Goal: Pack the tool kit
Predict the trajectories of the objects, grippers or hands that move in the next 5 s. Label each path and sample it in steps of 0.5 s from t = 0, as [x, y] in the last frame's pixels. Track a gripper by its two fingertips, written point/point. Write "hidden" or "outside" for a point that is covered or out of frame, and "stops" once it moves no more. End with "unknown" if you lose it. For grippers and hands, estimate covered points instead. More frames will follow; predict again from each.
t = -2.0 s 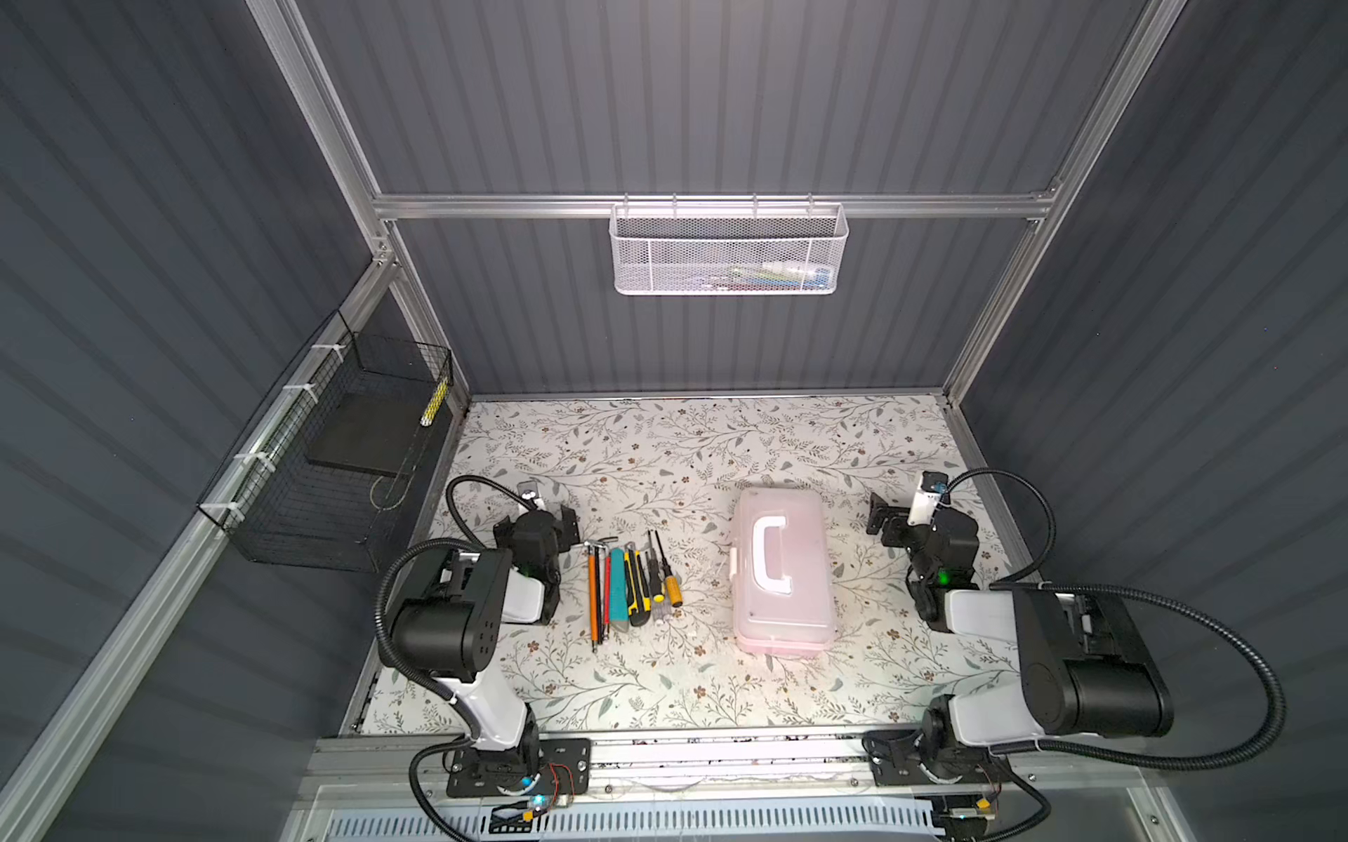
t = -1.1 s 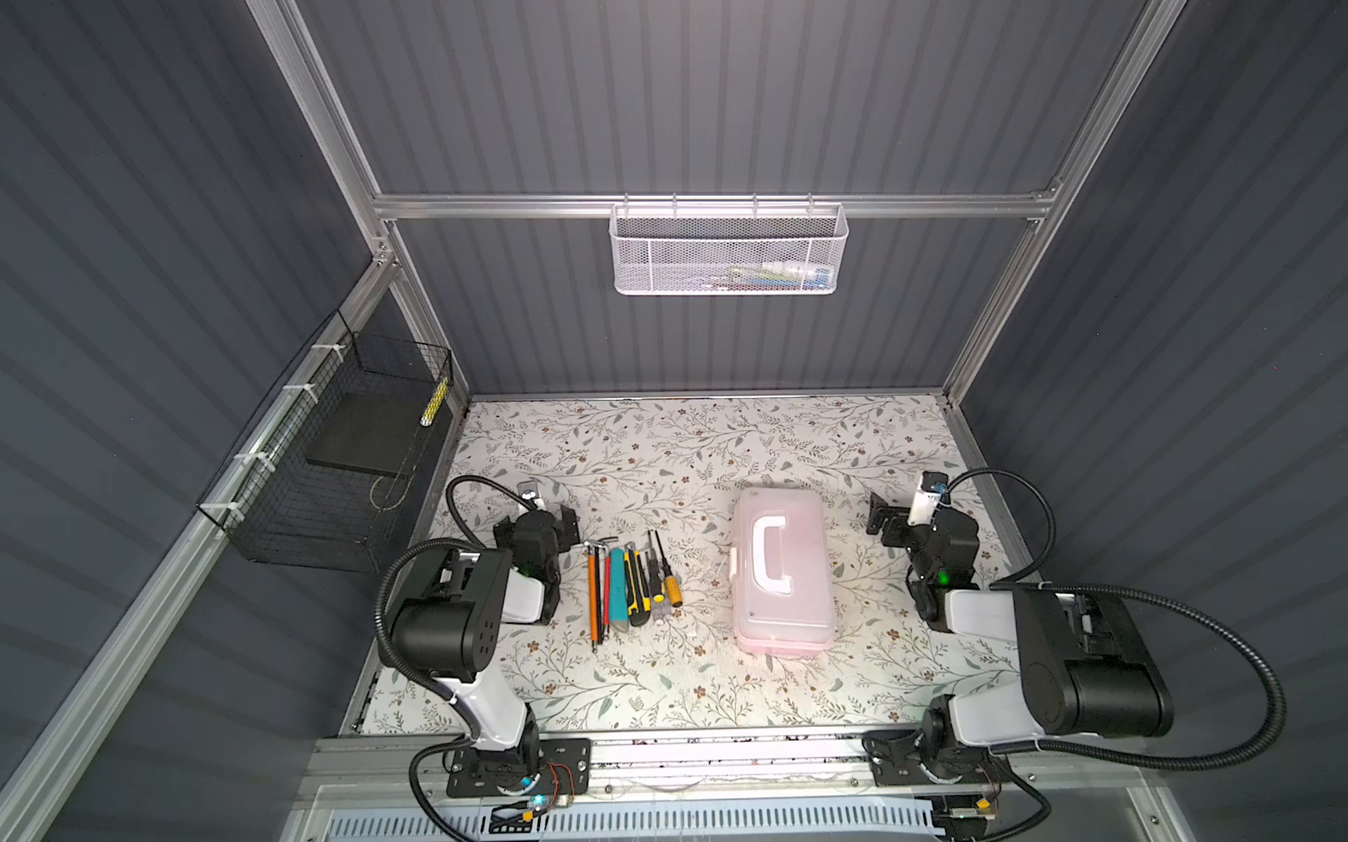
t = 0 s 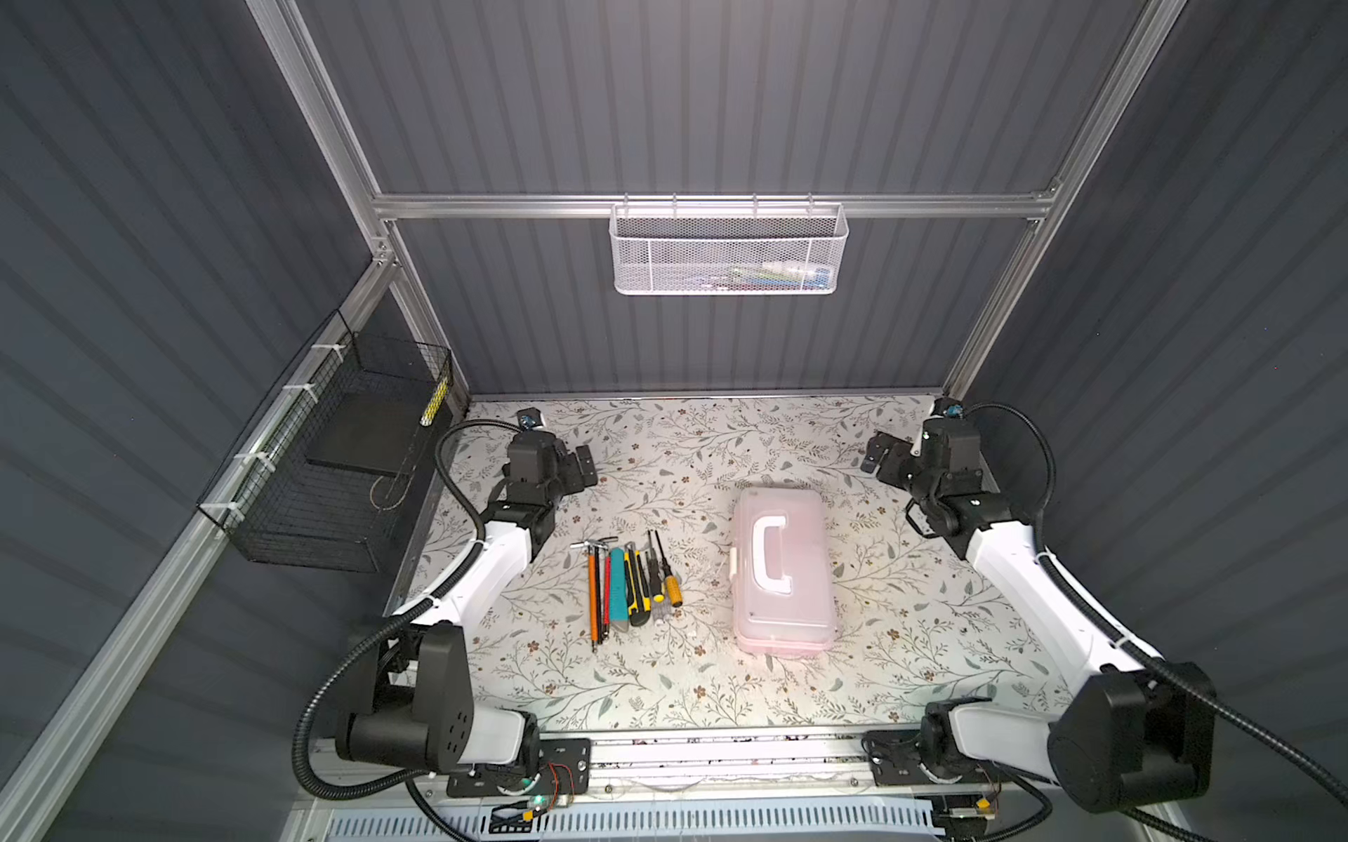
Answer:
pink toolbox with clear lid: [781, 570] [781, 570] [781, 570] [772, 570] [765, 568] [773, 558] [771, 545] stops
robot's left gripper: [536, 464]/[587, 453] [611, 499]/[656, 493] [631, 511]/[674, 506] [659, 526]/[702, 524] [676, 544]/[717, 542] [681, 526]/[722, 524] [684, 502]/[726, 499] [675, 495]/[721, 497] [677, 538]/[718, 539] [691, 530]/[730, 530] [699, 527]/[735, 527]
robot's right gripper: [869, 443]/[921, 461] [815, 556]/[857, 568] [796, 570]/[829, 584] [789, 535]/[817, 547] [774, 519]/[799, 530] [772, 488]/[797, 501] [776, 481]/[803, 495] [781, 459]/[813, 467] [753, 507]/[775, 512] [737, 528]/[757, 534] [730, 523]/[744, 532]

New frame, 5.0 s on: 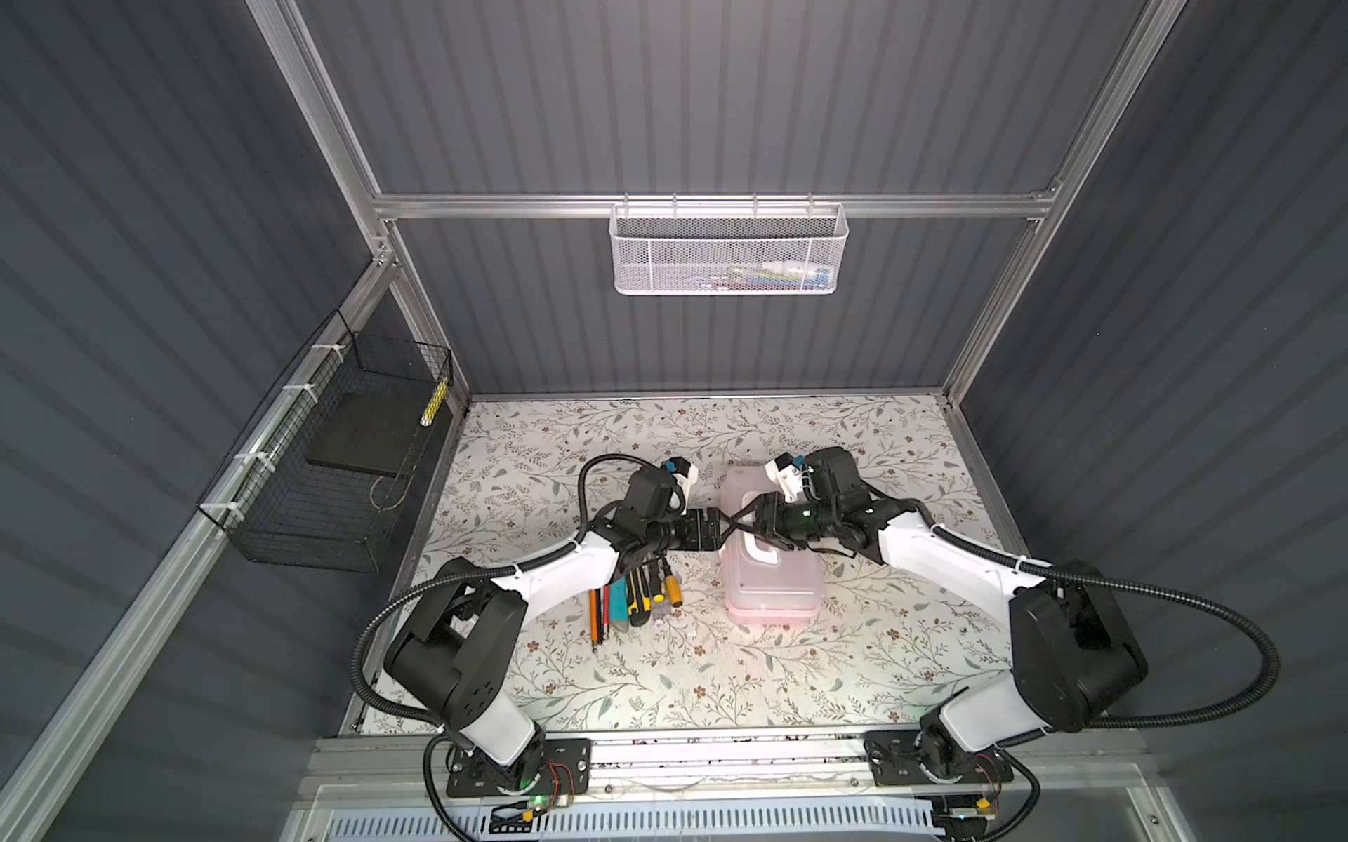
pink toolbox with clear lid: [771, 545] [769, 545] [757, 541] [780, 542] [797, 534] stops
robot's left gripper: [699, 527]/[735, 527] [700, 524]/[735, 524] [702, 529]/[737, 529] [674, 506]/[711, 505] [692, 531]/[722, 523] [704, 527]/[729, 517] [722, 525]/[738, 511] [735, 516]/[747, 503] [739, 520]/[748, 505] [735, 514]/[739, 496] [716, 496]/[719, 479]
robot's right gripper: [729, 524]/[744, 532] [733, 519]/[740, 526] [730, 519]/[733, 523] [763, 515]/[766, 519] [789, 506]/[789, 511] stops

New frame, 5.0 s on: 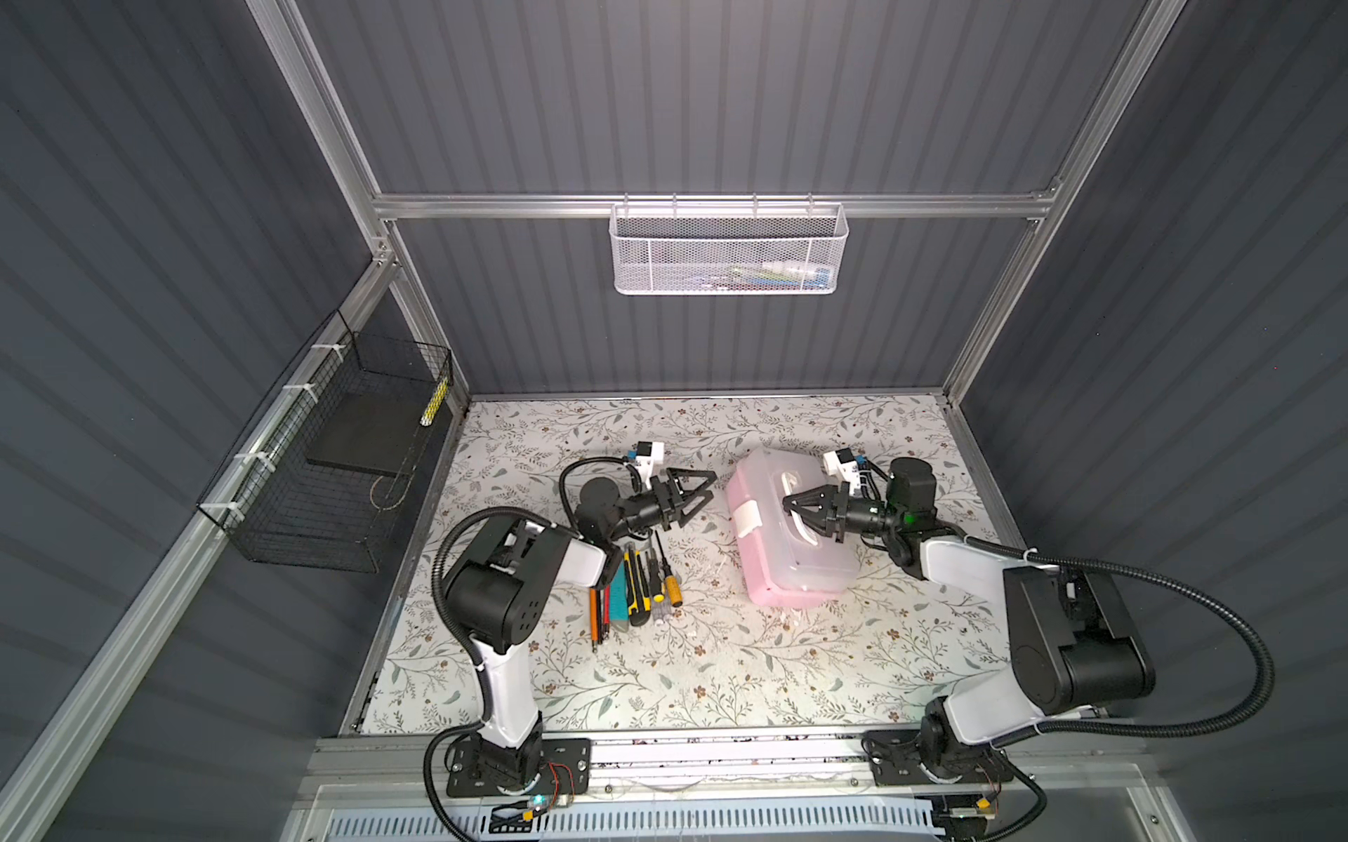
robot's left gripper: [714, 494]/[716, 477] [688, 498]/[725, 493] [677, 546]/[720, 553] [695, 546]/[742, 559] [706, 537]/[753, 551] [709, 530]/[756, 543] [655, 529]/[701, 530] [680, 511]/[728, 513] [695, 505]/[737, 504] [710, 506]/[744, 499] [728, 496]/[757, 487]

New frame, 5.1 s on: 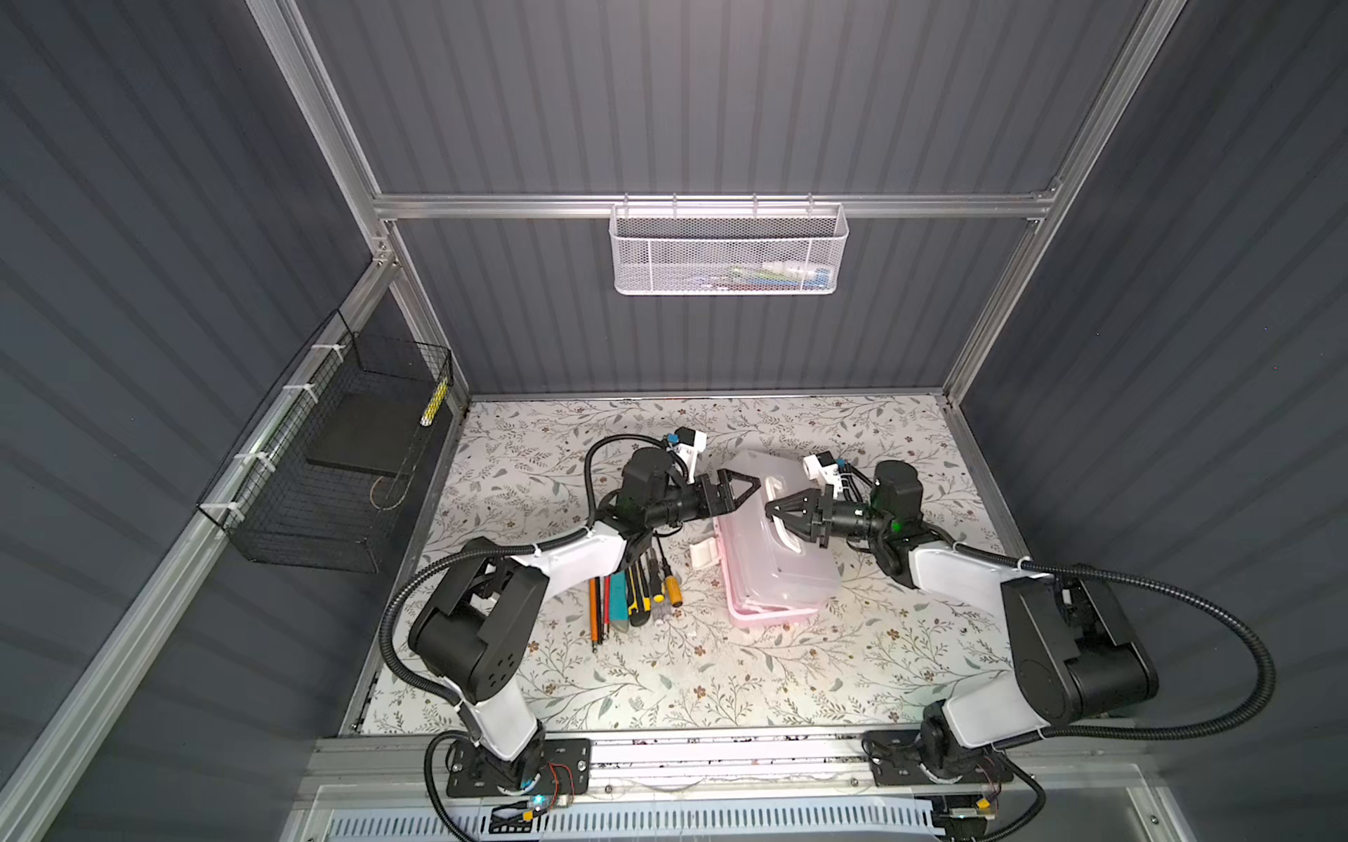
pink toolbox with clear lid: [775, 541] [775, 540] [777, 537] [781, 537] [786, 543] [786, 543] [791, 542] [792, 538] [788, 533] [794, 533] [803, 534]
robot's left gripper: [731, 492]/[760, 484] [742, 497]/[771, 490] [752, 492]/[782, 487] [795, 472]/[829, 472] [800, 462]/[837, 463] [807, 464]/[844, 465] [813, 449]/[852, 451] [797, 464]/[839, 469] [768, 456]/[814, 467] [718, 475]/[766, 486] [701, 500]/[749, 510]
robot's right gripper: [765, 511]/[765, 516] [767, 507]/[769, 516] [793, 500]/[800, 511] [847, 495]/[860, 506] [864, 509]/[883, 522] [867, 512]/[893, 530] [868, 514]/[896, 532] [873, 502]/[908, 520] [835, 512]/[880, 515] [829, 521]/[879, 521] [859, 521]/[909, 529]

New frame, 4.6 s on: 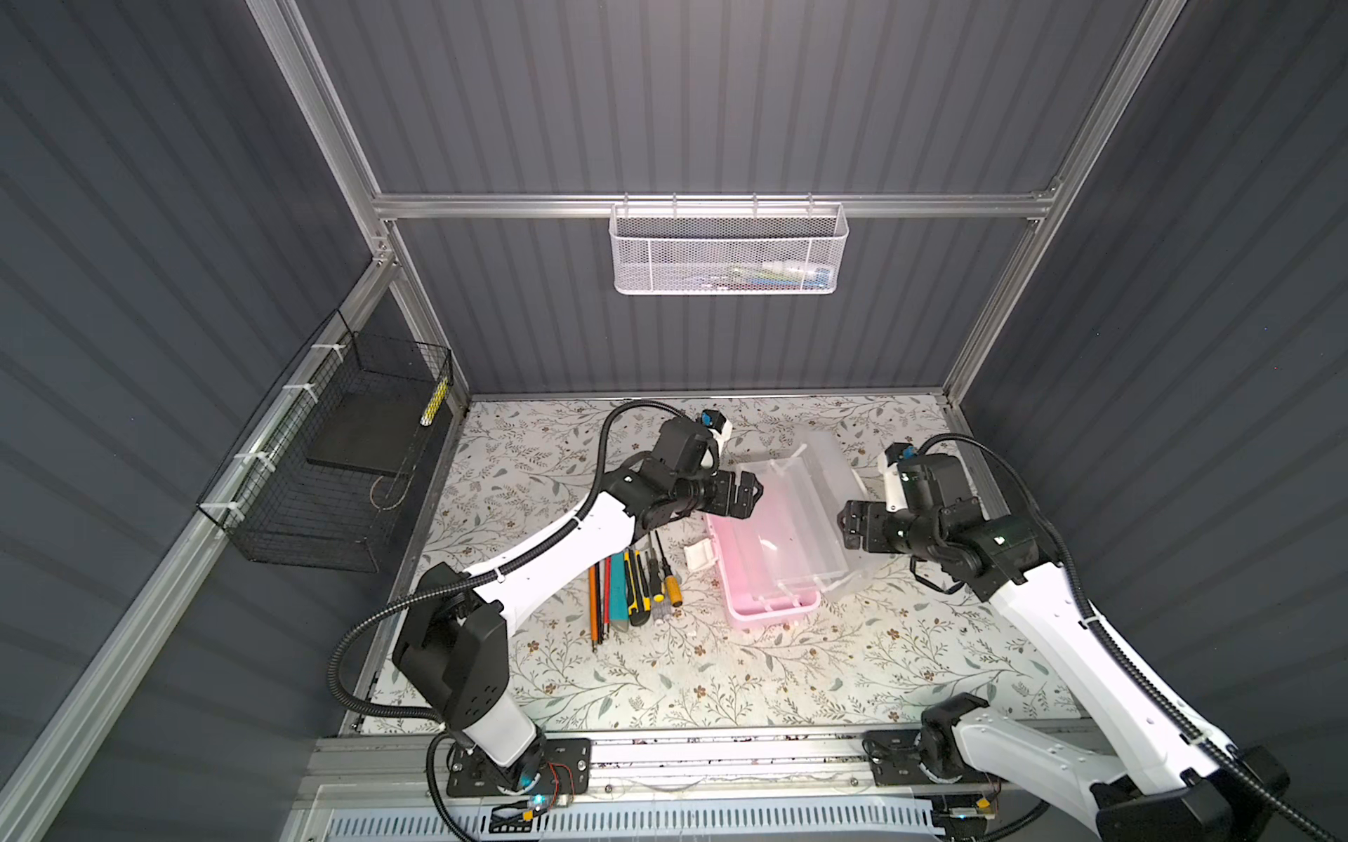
orange hex key: [592, 592] [592, 592] [592, 592] [592, 592] [592, 592] [592, 592] [592, 592] [592, 592] [598, 568] [687, 536] [755, 530]
robot's left gripper: [714, 482]/[762, 492] [701, 502]/[749, 511] [654, 499]/[703, 501] [592, 545]/[621, 542] [575, 572]/[592, 568] [581, 573]/[594, 570] [581, 580]/[593, 576] [587, 574]/[591, 573] [589, 534]/[593, 533] [700, 487]/[704, 486] [755, 499]/[758, 498]
robot's right gripper: [840, 519]/[891, 521] [857, 521]/[905, 529] [816, 531]/[857, 533] [752, 541]/[789, 539] [741, 540]/[777, 539] [743, 544]/[779, 543] [741, 544]/[777, 543] [740, 544]/[775, 543] [738, 537]/[772, 538] [786, 505]/[818, 512] [800, 527]/[833, 535]

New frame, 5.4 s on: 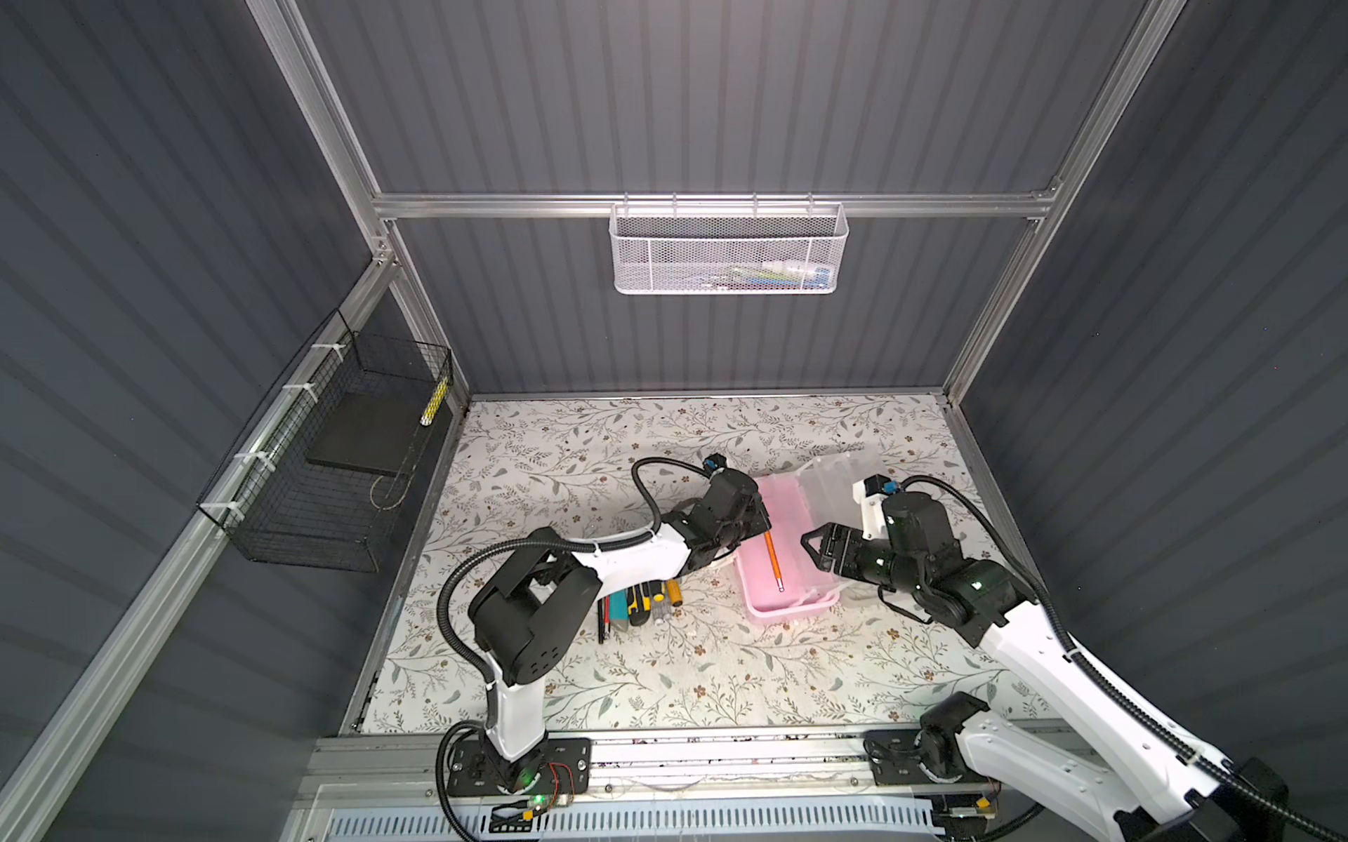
robot's left gripper: [761, 512]/[765, 510] [758, 521]/[773, 515] [740, 503]/[770, 496] [662, 525]/[700, 521] [627, 535]/[656, 529] [595, 556]/[620, 547] [590, 565]/[607, 559] [592, 566]/[603, 562] [592, 569]/[598, 567] [592, 565]/[595, 564] [573, 547]/[576, 546]
robot's right gripper: [802, 540]/[836, 549] [802, 541]/[836, 550] [800, 527]/[833, 534] [761, 519]/[796, 520] [748, 544]/[785, 542] [729, 538]/[769, 538] [722, 559]/[758, 558] stops

